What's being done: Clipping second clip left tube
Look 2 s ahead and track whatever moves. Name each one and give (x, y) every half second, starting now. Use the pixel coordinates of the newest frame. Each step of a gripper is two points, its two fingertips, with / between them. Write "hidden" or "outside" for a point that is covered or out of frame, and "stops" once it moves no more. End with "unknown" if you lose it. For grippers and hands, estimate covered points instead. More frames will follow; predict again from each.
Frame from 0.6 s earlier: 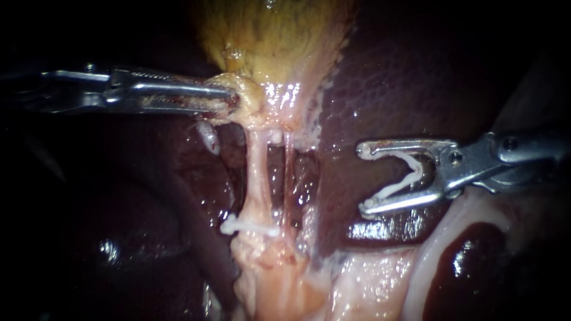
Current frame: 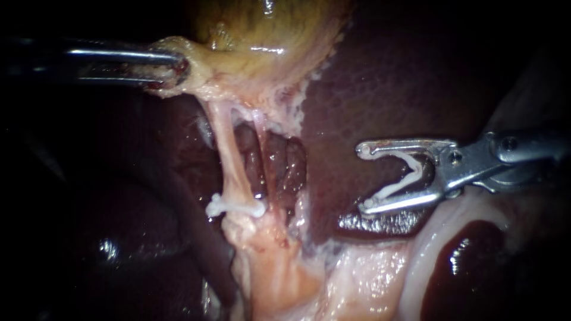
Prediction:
open white clip: (397, 175) (330, 191) (283, 194) (257, 194) (236, 211)
right gripper: (359, 150)/(362, 210) (293, 167)/(290, 227) (251, 171)/(242, 228) (229, 172)/(220, 225) (203, 188)/(198, 243)

